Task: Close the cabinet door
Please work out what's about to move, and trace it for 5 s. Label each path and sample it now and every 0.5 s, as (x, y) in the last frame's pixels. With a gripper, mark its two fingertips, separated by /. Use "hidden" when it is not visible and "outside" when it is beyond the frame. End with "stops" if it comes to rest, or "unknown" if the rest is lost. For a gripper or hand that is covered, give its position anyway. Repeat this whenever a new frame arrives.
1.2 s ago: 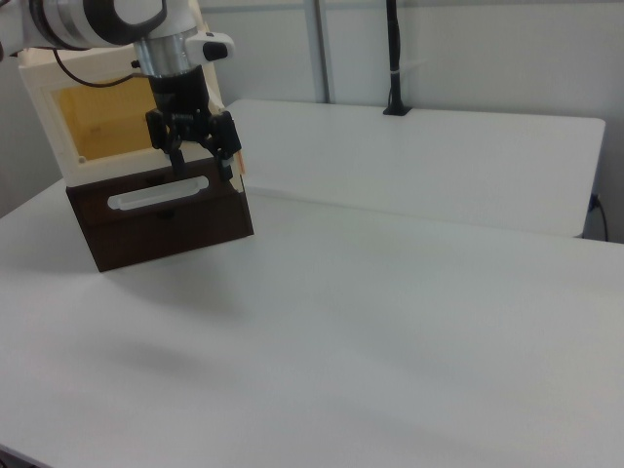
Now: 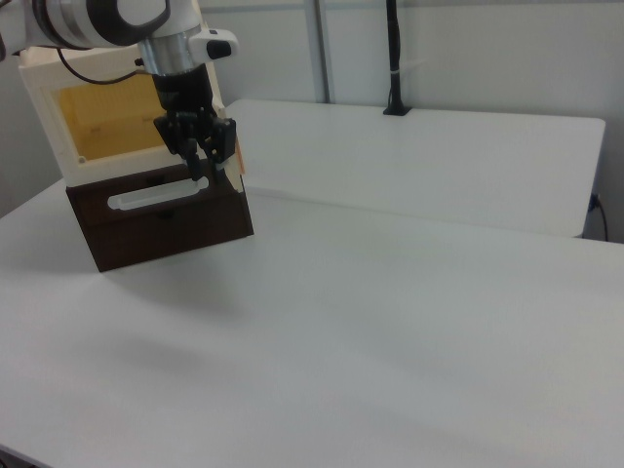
cream cabinet door with orange handle: (215, 126) (215, 126) (215, 126) (215, 126) (215, 126) (178, 123) (135, 121) (133, 118) stops
gripper: (222, 182)/(201, 179) (212, 181)/(212, 181) (220, 144)/(220, 144) (243, 84)/(242, 84) (254, 98)/(254, 98) (189, 98)/(189, 98) (138, 100)/(138, 100) (116, 95)/(115, 95) (133, 111)/(133, 111) (189, 159)/(189, 159) (204, 187)/(203, 187)

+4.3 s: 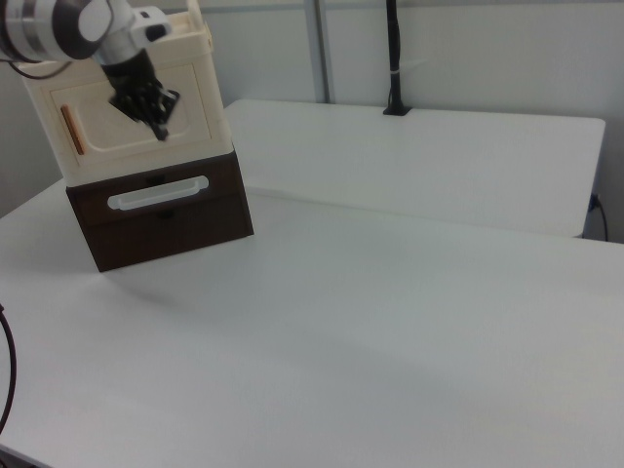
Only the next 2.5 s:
gripper: (166, 140)/(166, 140) (202, 176)/(201, 176) (210, 192)/(208, 192) (222, 197)/(204, 194) (229, 195)/(188, 189) (227, 195)/(186, 188)

